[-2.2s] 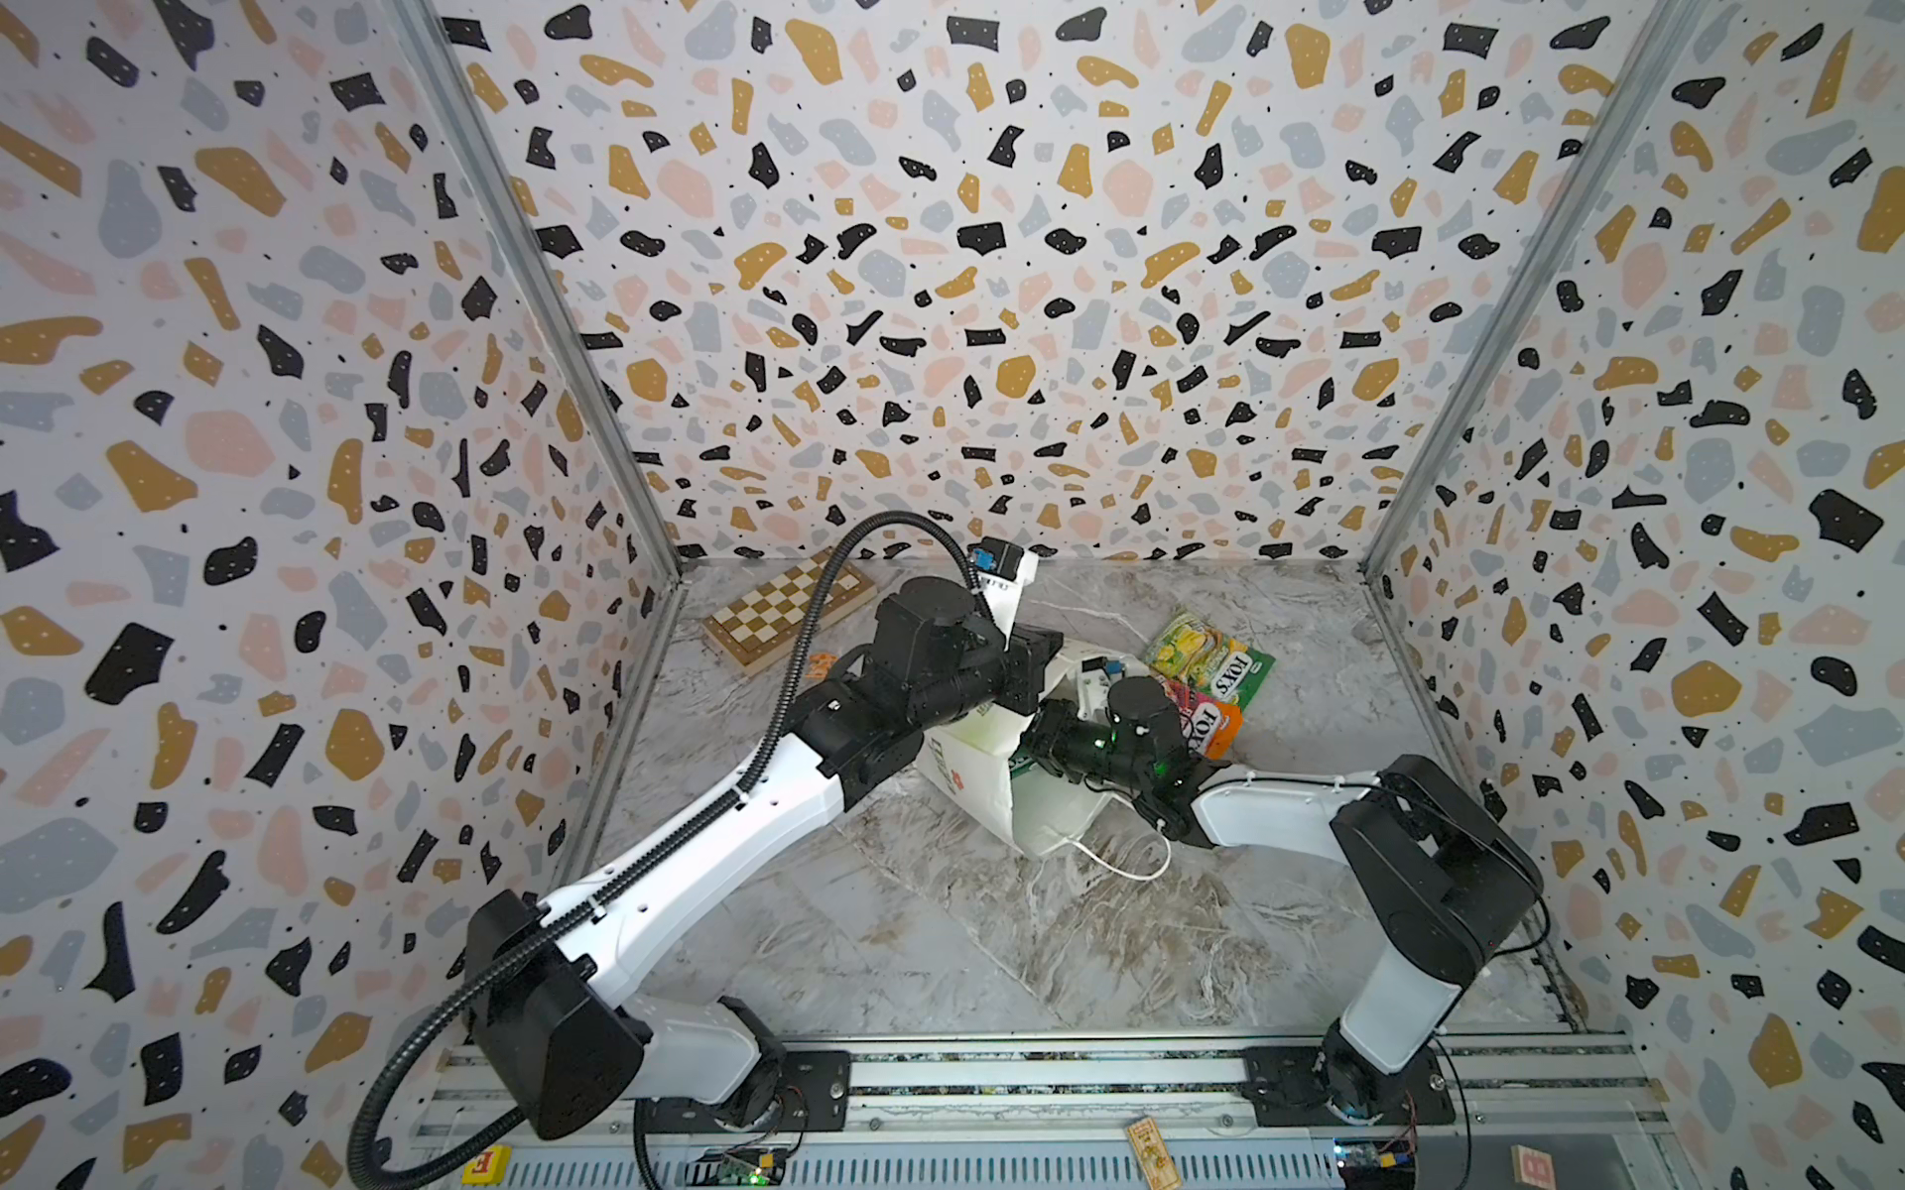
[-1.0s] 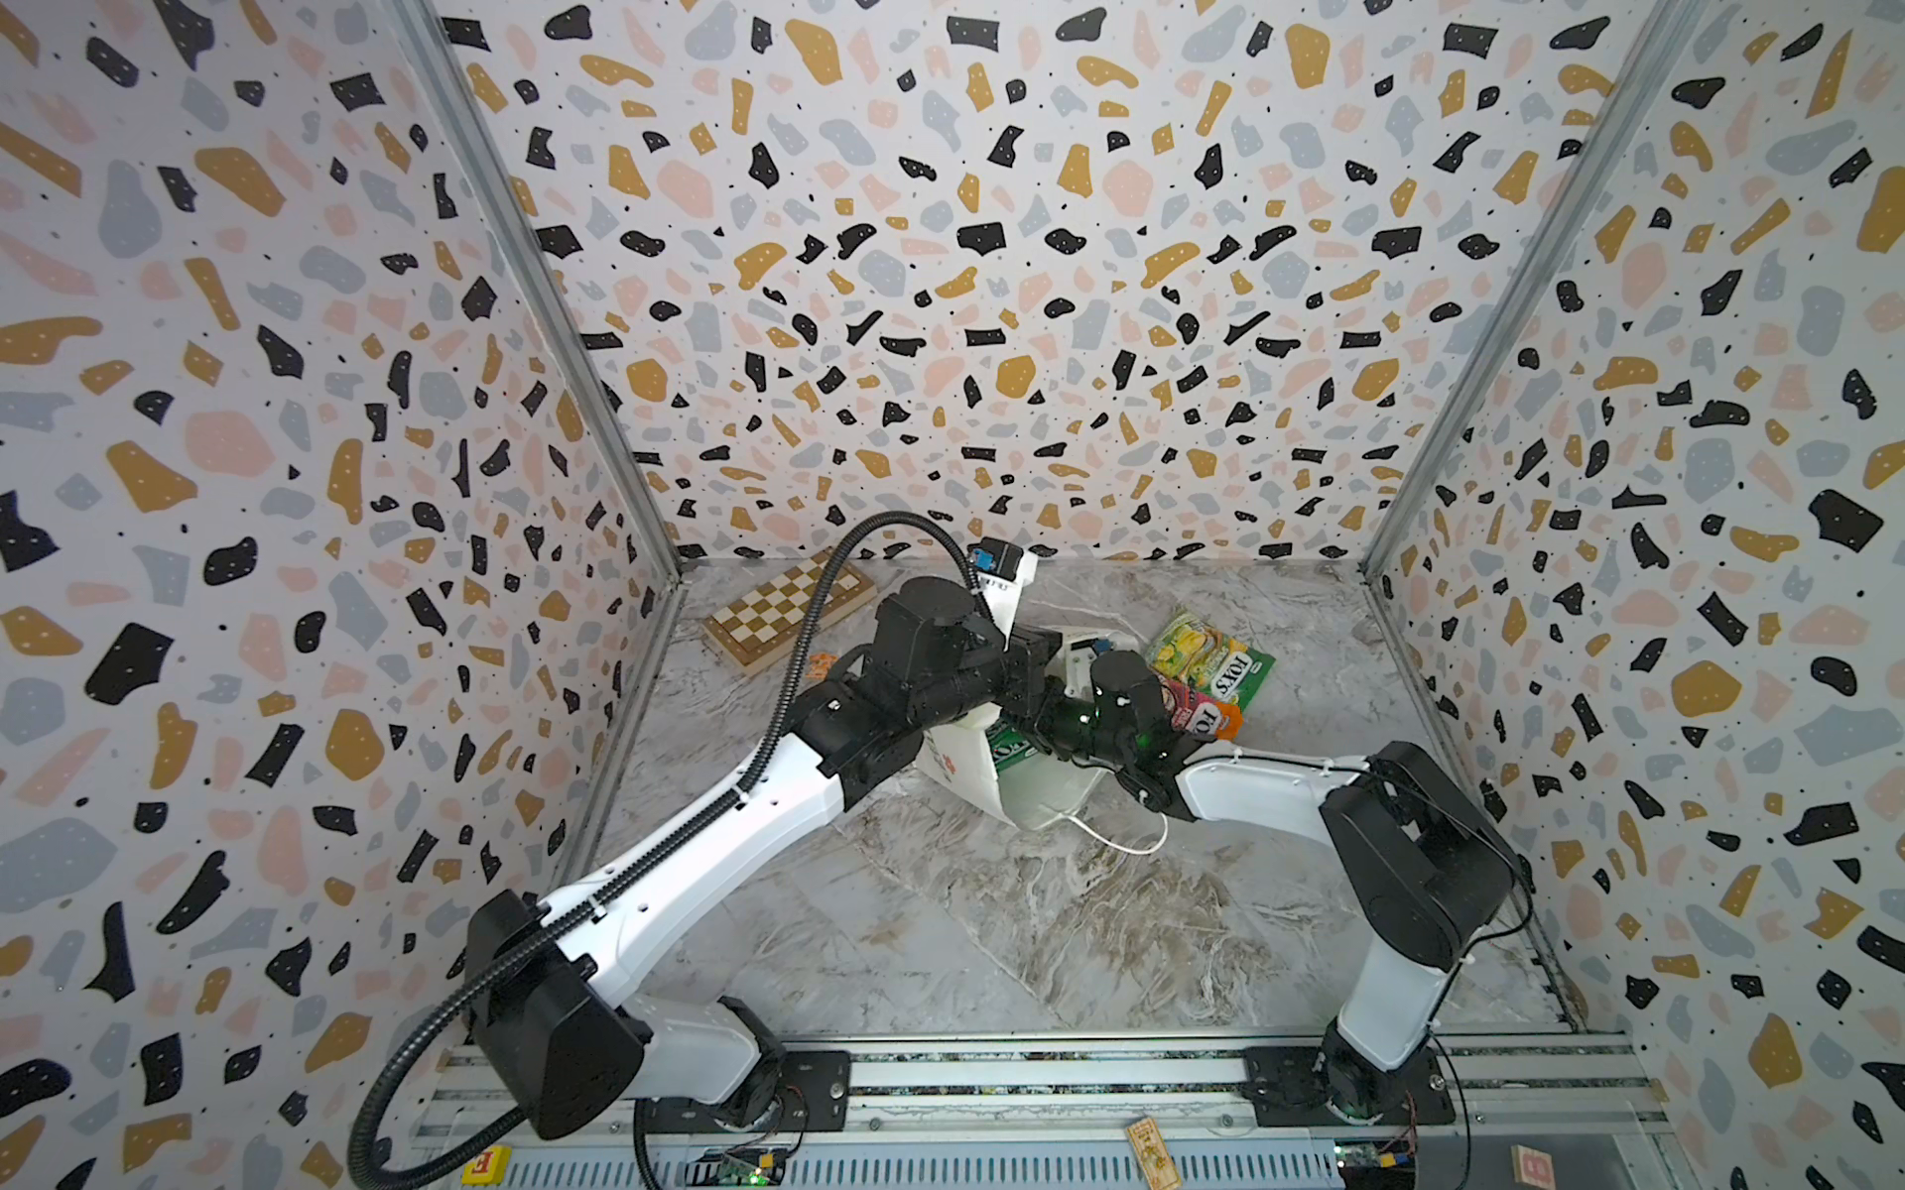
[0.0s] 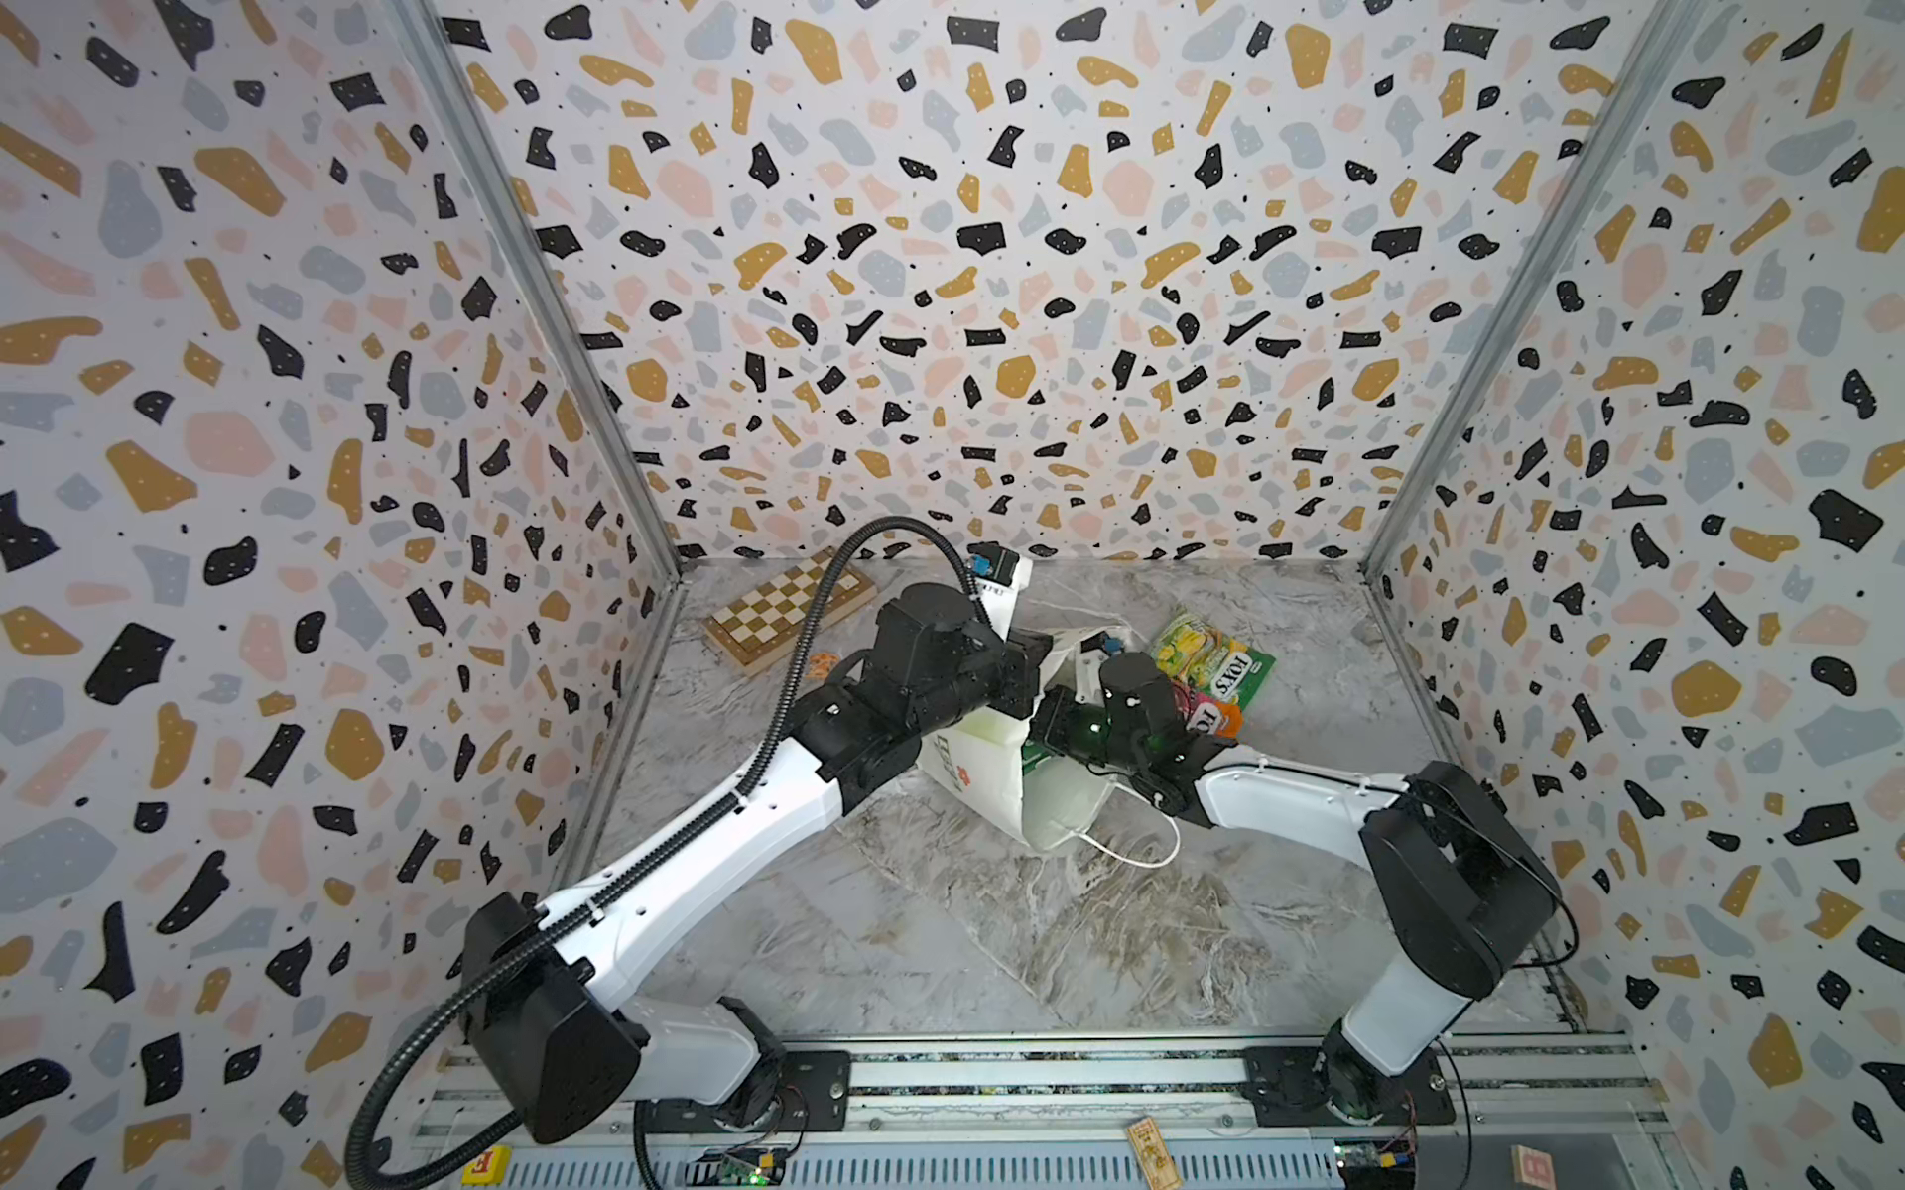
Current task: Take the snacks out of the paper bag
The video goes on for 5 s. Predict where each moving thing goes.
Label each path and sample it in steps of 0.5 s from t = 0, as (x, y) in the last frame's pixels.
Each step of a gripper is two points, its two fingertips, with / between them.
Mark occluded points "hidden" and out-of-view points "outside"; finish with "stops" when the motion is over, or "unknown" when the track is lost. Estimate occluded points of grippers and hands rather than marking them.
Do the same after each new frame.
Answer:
teal candy packet: hidden hidden (1057, 747) (1060, 750) (1136, 743) (1201, 743) (1198, 772) (1145, 811) (1133, 820) (1148, 820) (1157, 827)
robot's left gripper: (1054, 645)/(1054, 645) (1045, 640)/(1045, 640) (1040, 638)/(1040, 638) stops
robot's right gripper: (1010, 706)/(1011, 707) (1036, 731)/(1037, 732) (1058, 746)/(1060, 746) (1077, 747)/(1078, 747) (1134, 737)/(1135, 736) (1229, 707)/(1231, 707) (1216, 767)/(1217, 767) (1144, 795)/(1145, 795) (1163, 811)/(1164, 811) (1186, 812)/(1212, 815) (1181, 761)/(1209, 760)

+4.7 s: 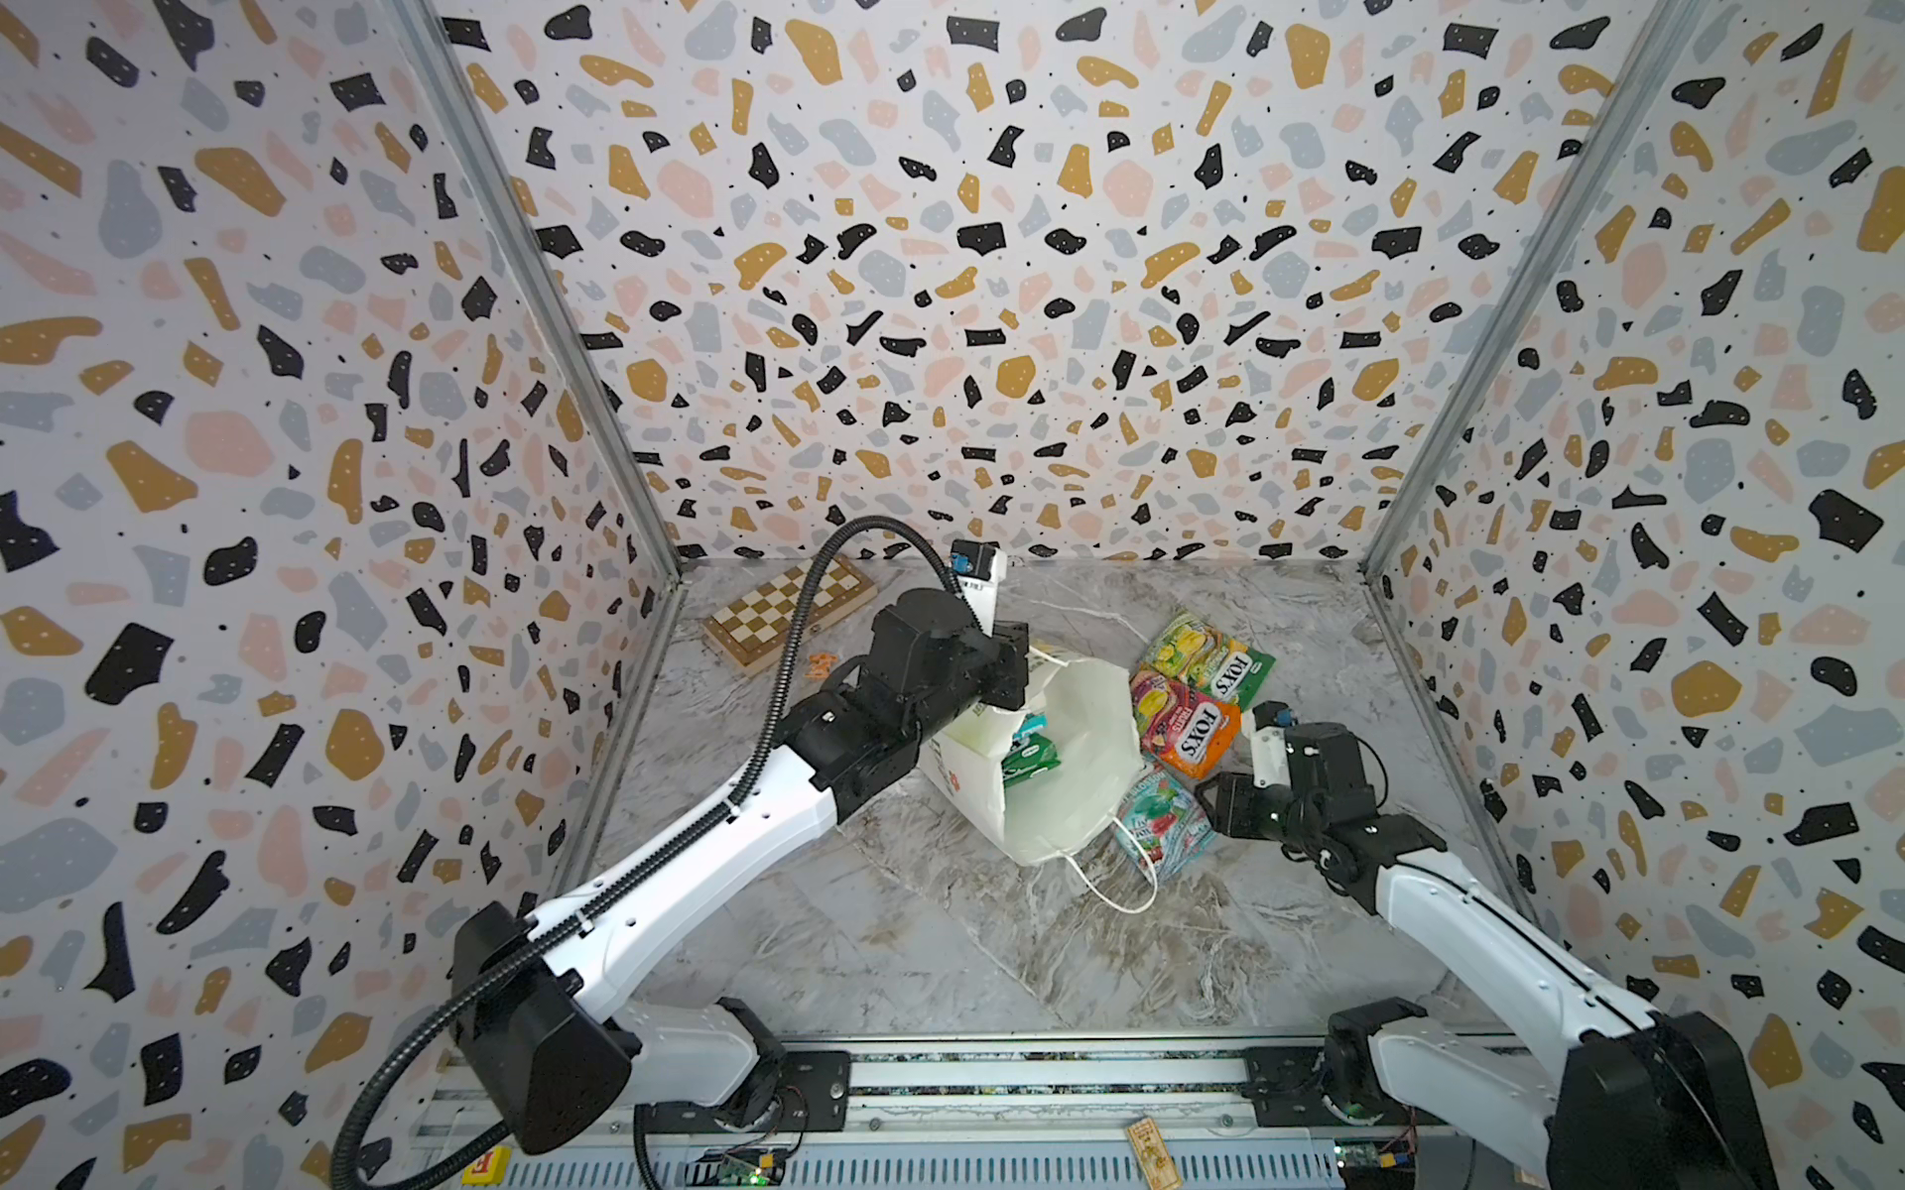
robot's right gripper: (1195, 792)/(1227, 795) (1140, 770)/(1161, 760) (1063, 813)/(1083, 796) (1026, 781)/(1050, 771) (1016, 748)/(1042, 747) (1015, 740)/(1039, 742) (1002, 728)/(1021, 732) (997, 726)/(1020, 734) (987, 717)/(1010, 728) stops

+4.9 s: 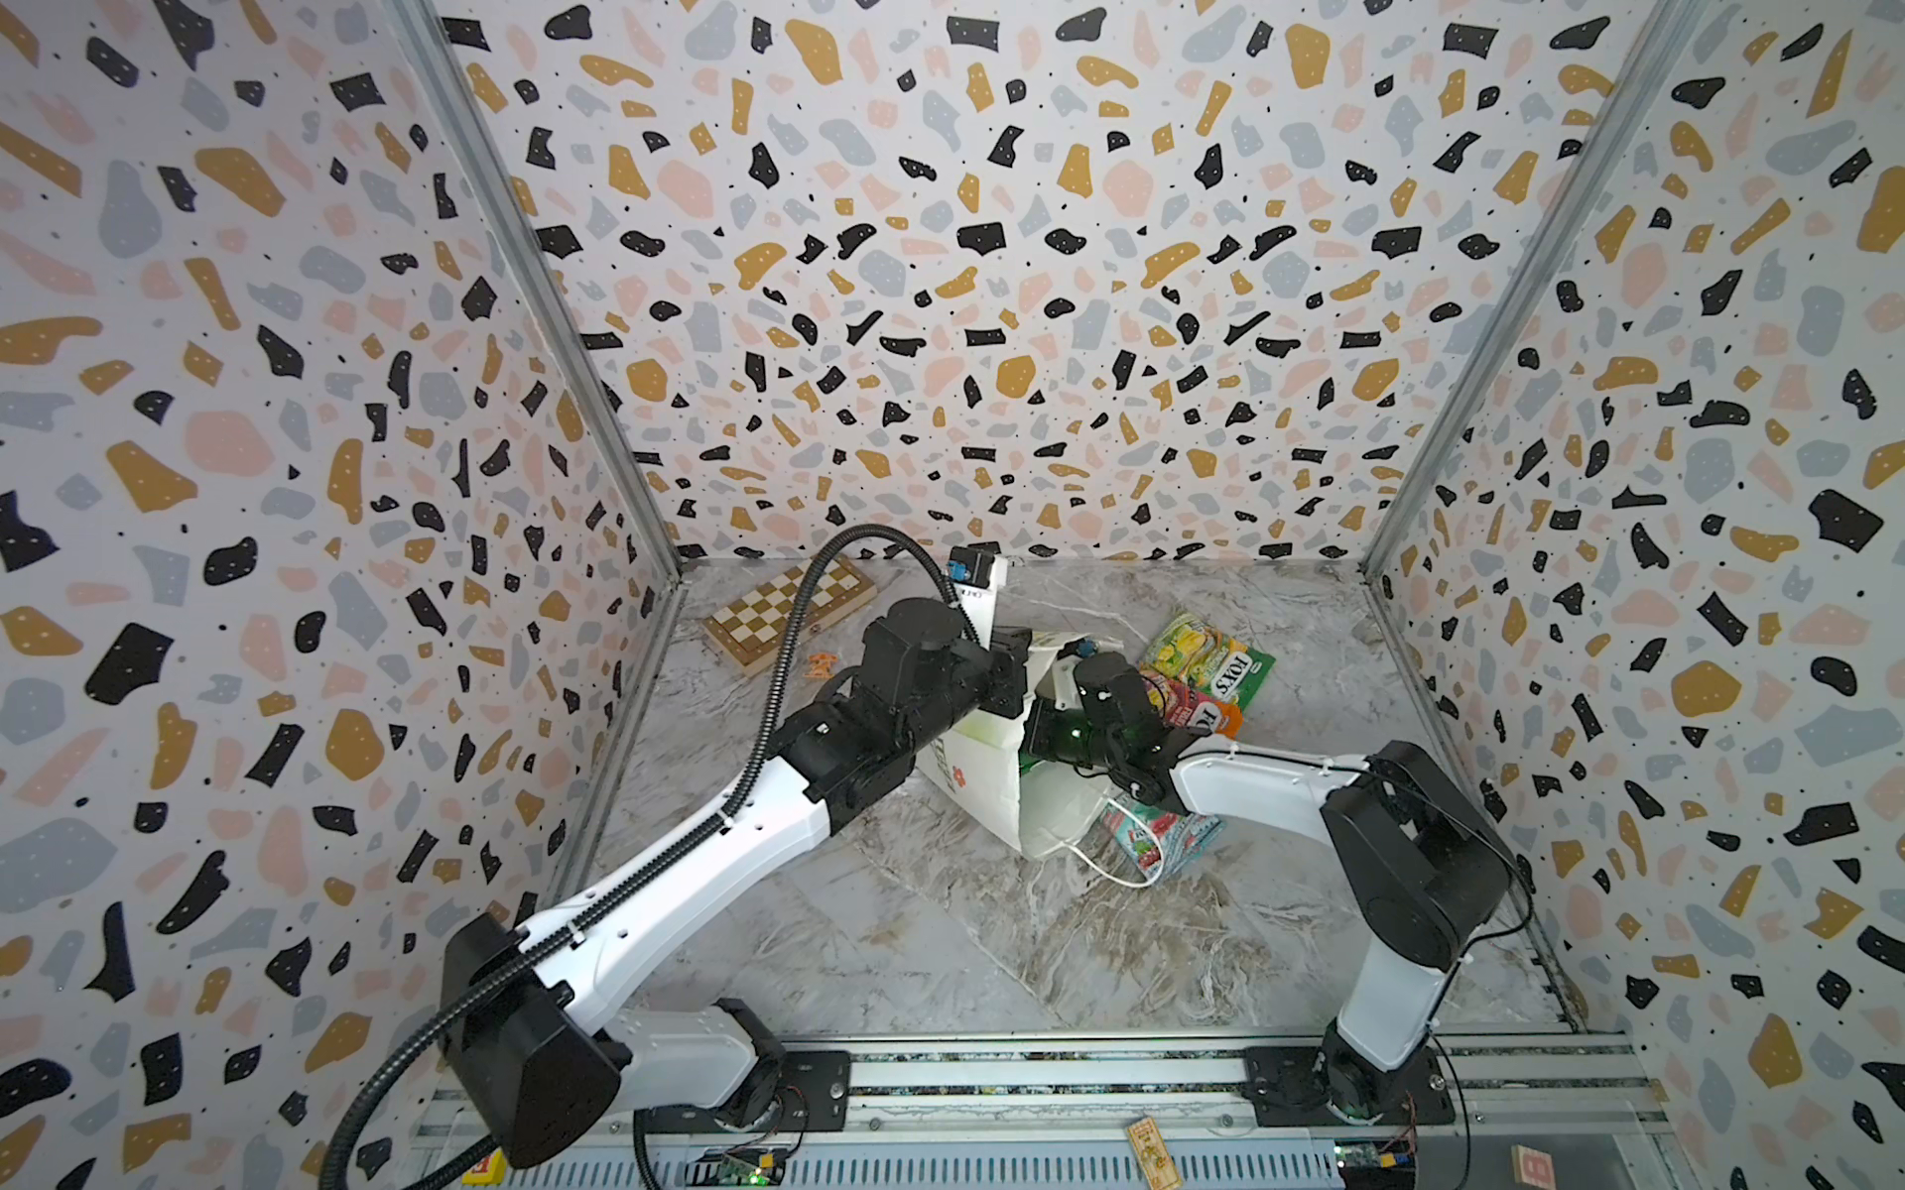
teal candy packet: hidden (1030, 723) (1049, 734) (1098, 717) (1226, 675) (1313, 678) (1301, 687) (1301, 706) (1299, 715) (1307, 732) (1314, 738)
robot's right gripper: (1000, 720)/(1001, 720) (1012, 719)/(1013, 719) (1045, 720)/(1046, 720) (1104, 698)/(1106, 697) (1240, 643)/(1242, 643) (1316, 661)/(1317, 661) (1297, 671)/(1299, 672) (1307, 702)/(1309, 702) (1322, 711)/(1331, 714) (1324, 704)/(1368, 722) (1302, 679)/(1355, 699)

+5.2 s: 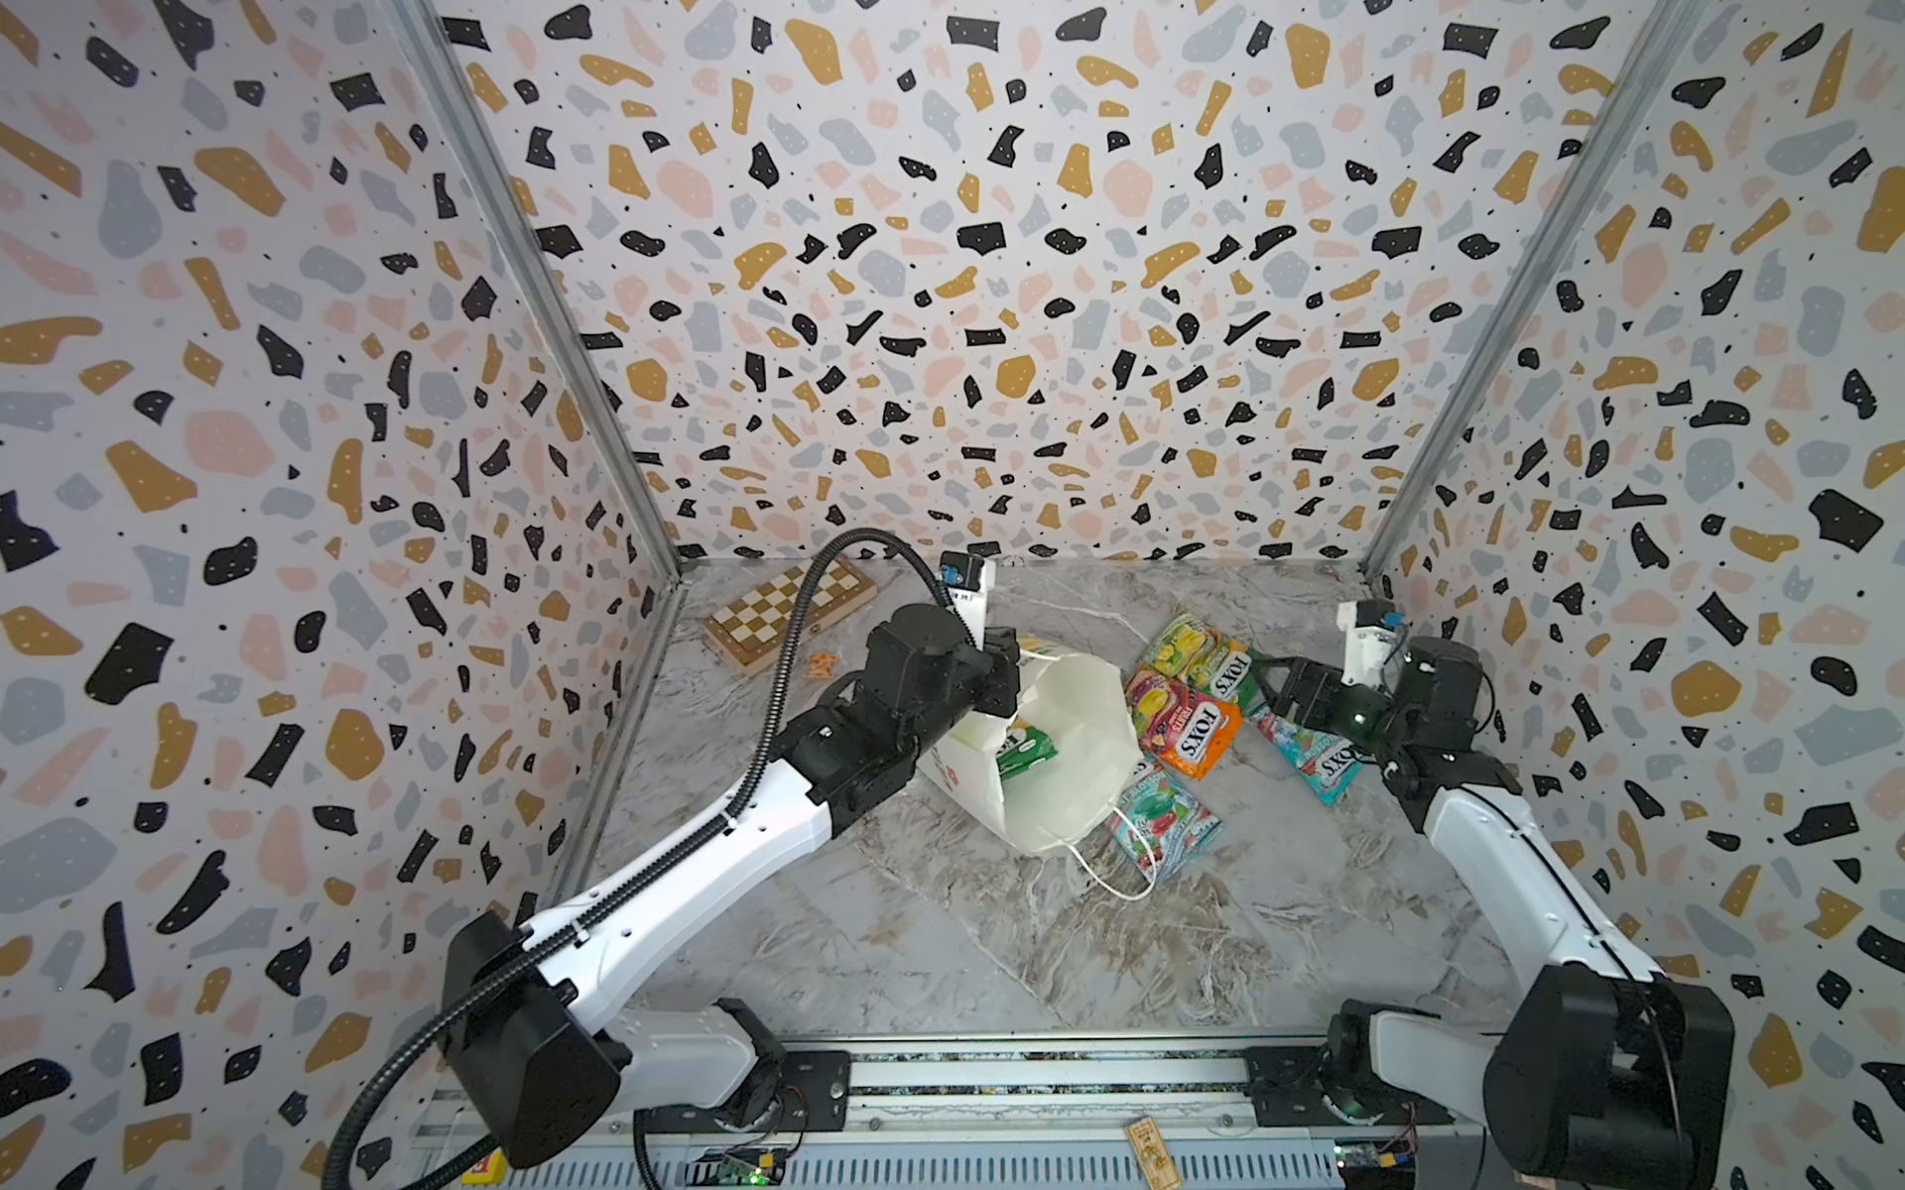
green candy packet: (1018, 750) (1015, 753) (1015, 753) (1013, 753) (1012, 753) (1012, 752) (1012, 751) (1013, 747) (1019, 739) (1032, 734) (1089, 703)
robot's right gripper: (1251, 665)/(1294, 676) (1111, 718)/(1138, 701) (1031, 796)/(1058, 771) (1007, 767)/(1045, 752) (1006, 750)/(1050, 744) (1005, 748)/(1044, 745) (1010, 748)/(1022, 748) (1013, 737)/(1014, 737) (1018, 717)/(1019, 717) (1051, 693)/(1052, 693) (1108, 664)/(1109, 663)

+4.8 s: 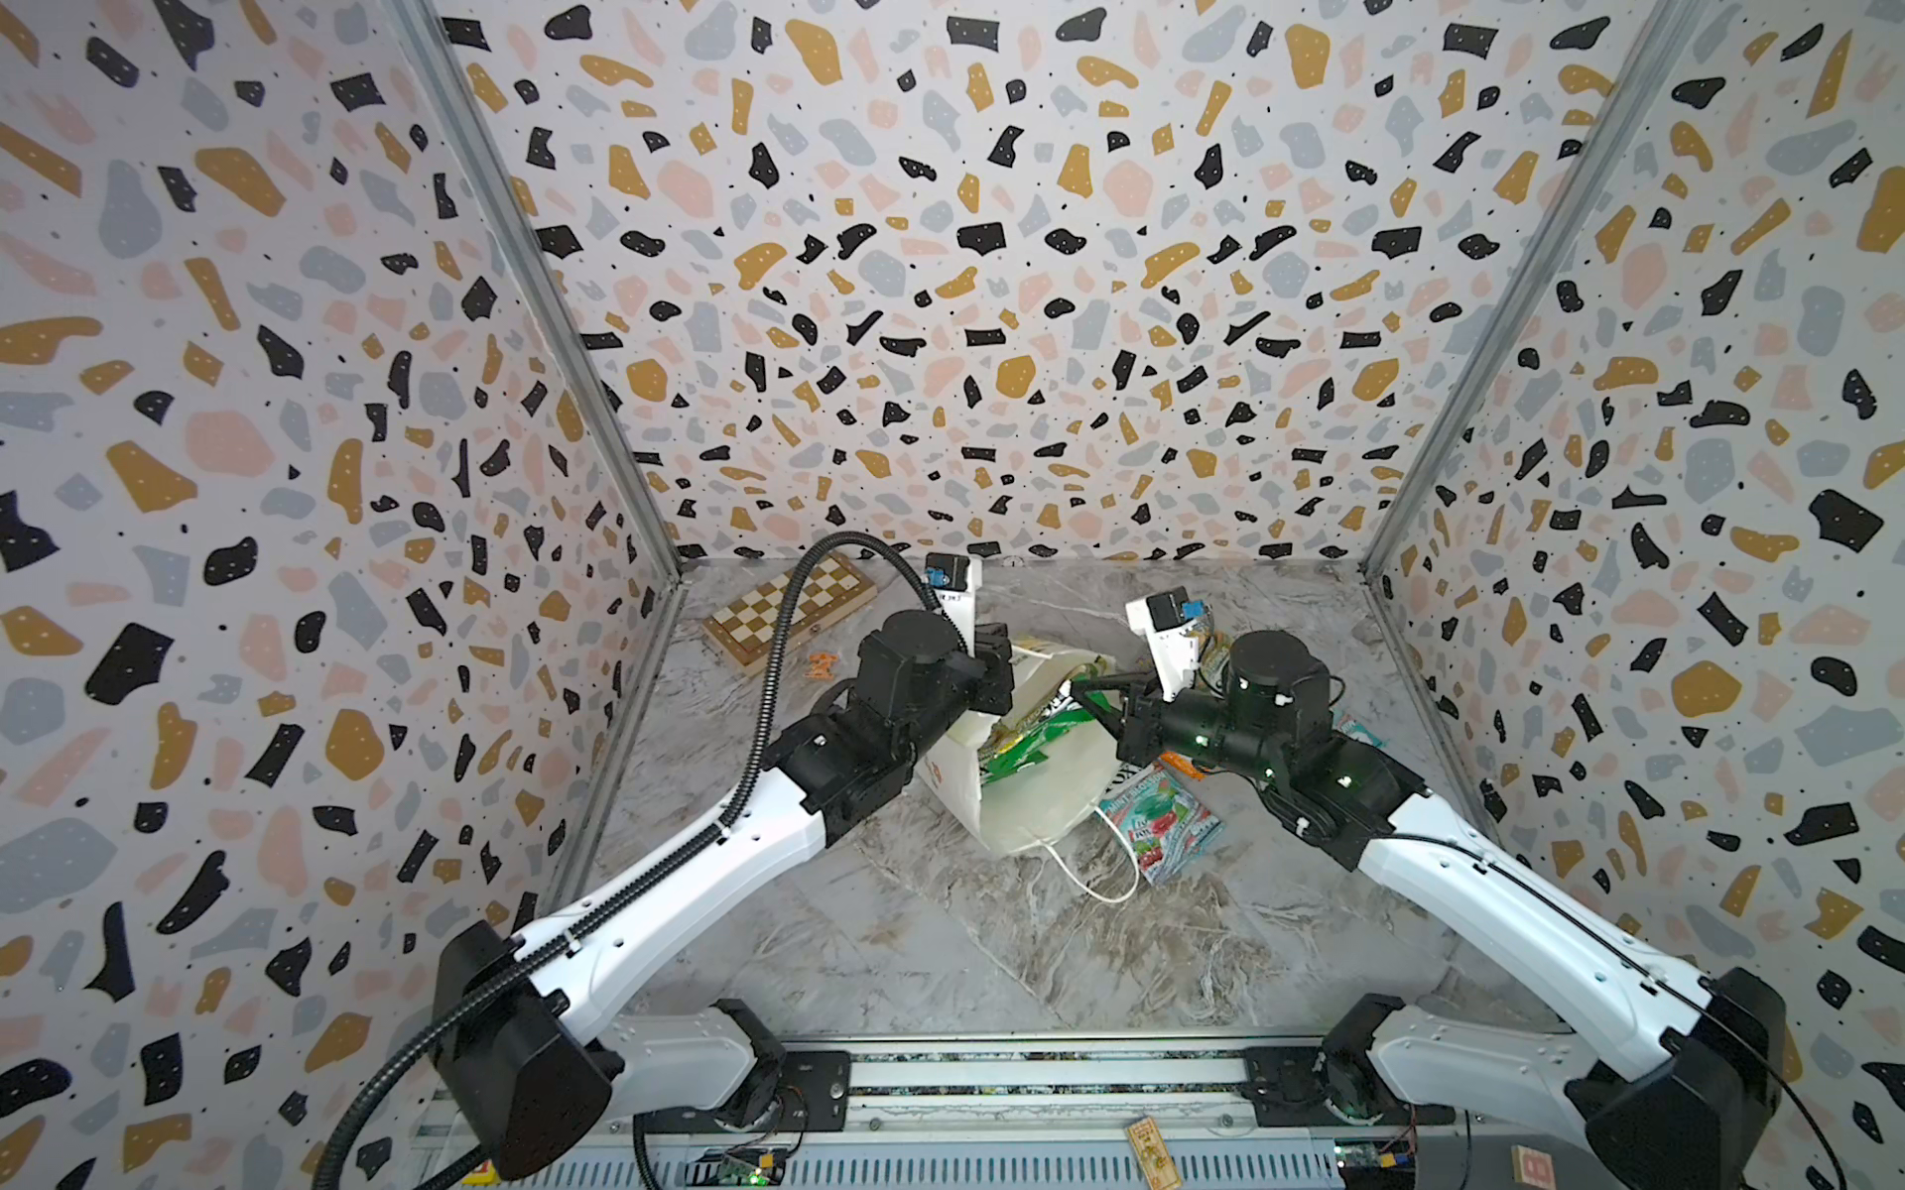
green candy packet: (1042, 729) (1142, 673) (1249, 678) (1250, 745) (1243, 764) (1250, 774) (1260, 785) (1258, 823) (1256, 841) stops
robot's right gripper: (1073, 687)/(1074, 687) (1172, 638)/(1173, 637) (1297, 646)/(1299, 646) (1282, 732)/(1283, 732) (1269, 744)/(1270, 745) (1272, 758)/(1297, 767) (1285, 764)/(1330, 784) (1308, 760)/(1359, 785) (1201, 744)/(1242, 747) (1078, 806)/(1105, 782) (1022, 829)/(1052, 803)

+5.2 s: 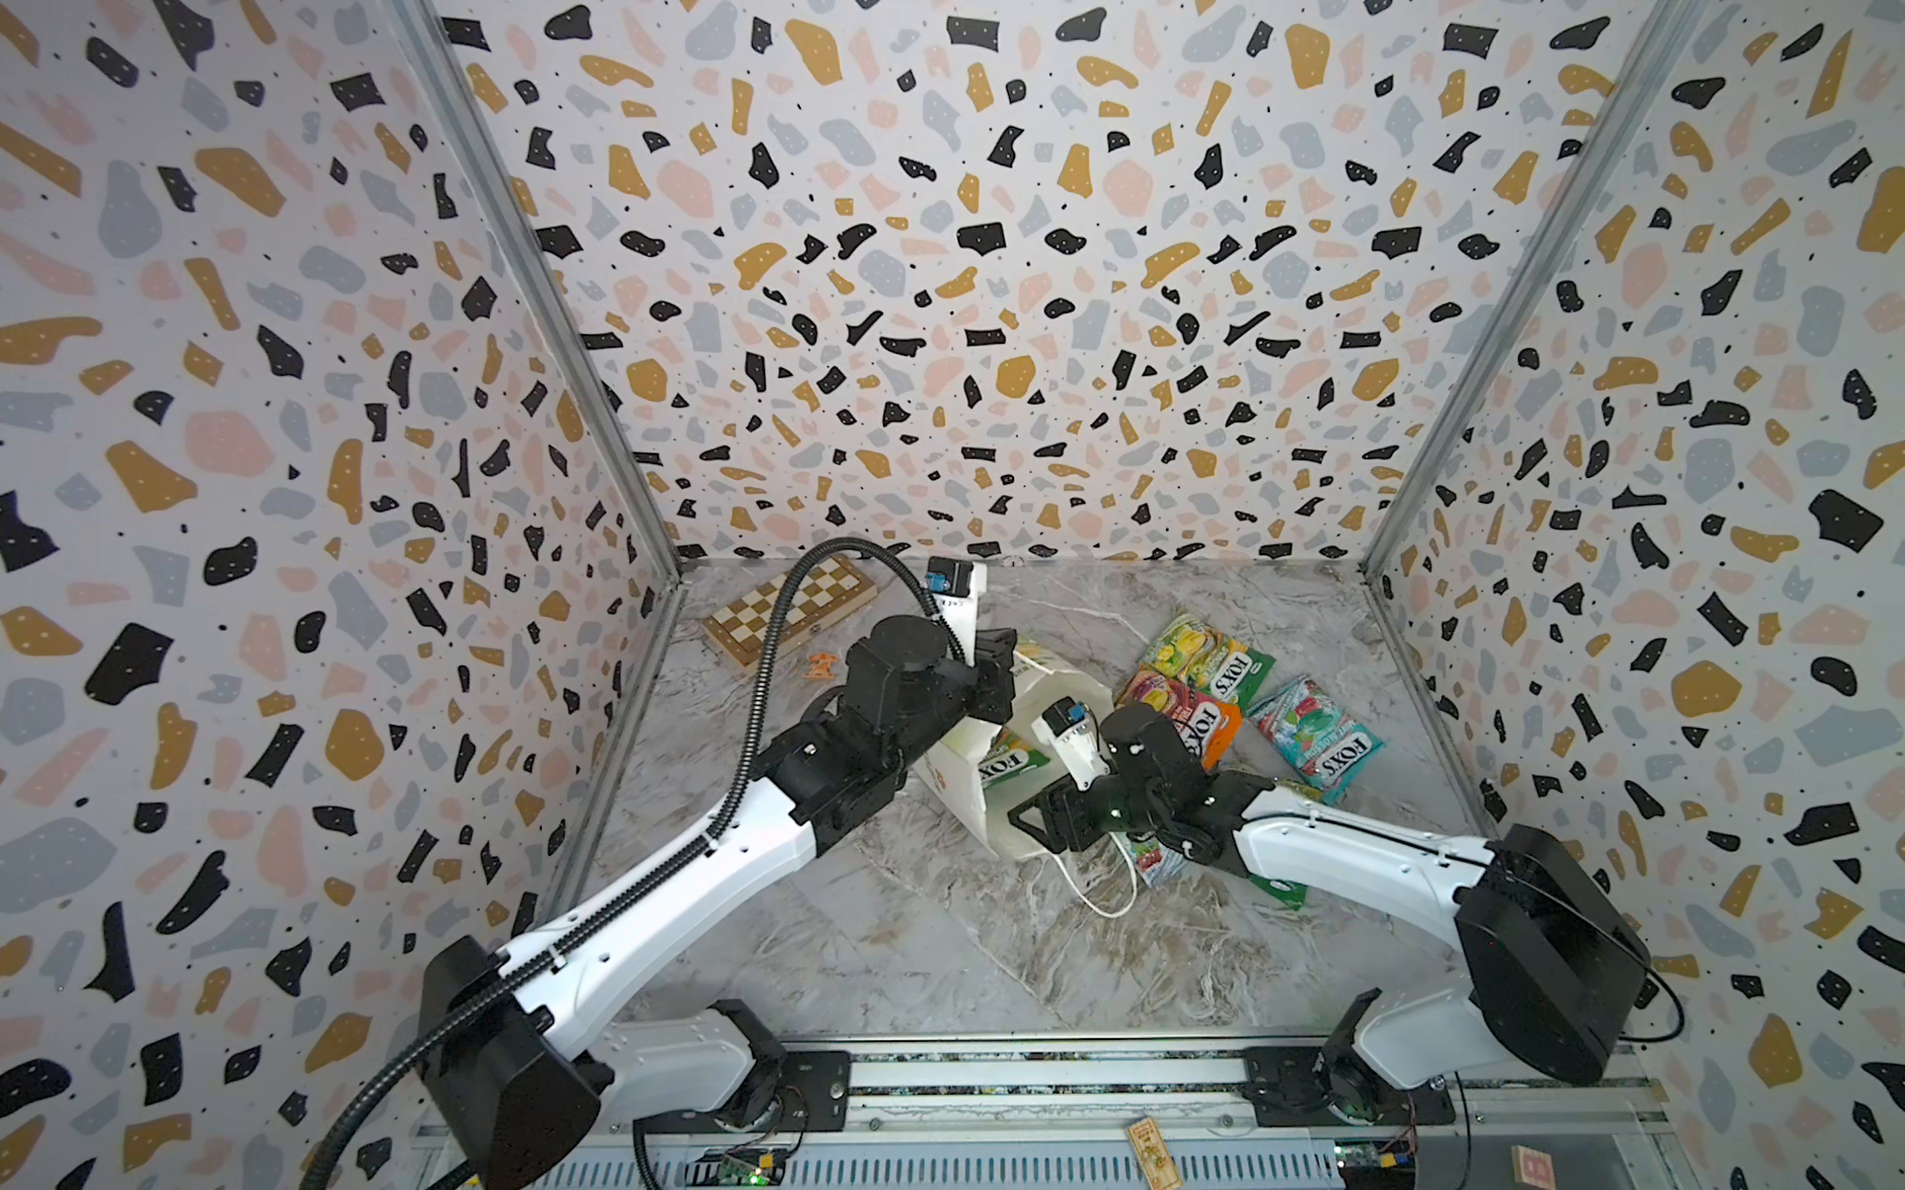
white paper bag: (1015, 750) (1009, 753) (1008, 749) (1004, 740) (997, 726) (988, 713) (977, 712) (961, 718) (944, 726) stops
green and yellow candy packet: (1000, 756) (997, 762) (997, 759) (996, 752) (994, 740) (1000, 718) (1029, 688) (1092, 677) (1153, 720) (1133, 815) (1128, 860)
robot's left gripper: (1014, 635)/(1014, 635) (1010, 641)/(1010, 641) (1011, 641)/(1011, 641) (1010, 641)/(1010, 641) (993, 636)/(993, 636) (972, 628)/(972, 628) (969, 629)/(969, 629) (972, 633)/(972, 633) (972, 633)/(972, 633) (970, 627)/(970, 627) (965, 608)/(965, 608)
robot's right gripper: (1010, 817)/(1043, 796) (998, 786)/(1038, 783) (993, 773)/(1036, 783) (995, 763)/(1011, 768) (999, 739)/(1000, 739) (1003, 712)/(1004, 712) (1035, 679)/(1035, 678) (1119, 659)/(1121, 659) (1165, 714)/(1166, 713) (1147, 803)/(1147, 803) (1135, 861)/(1136, 860)

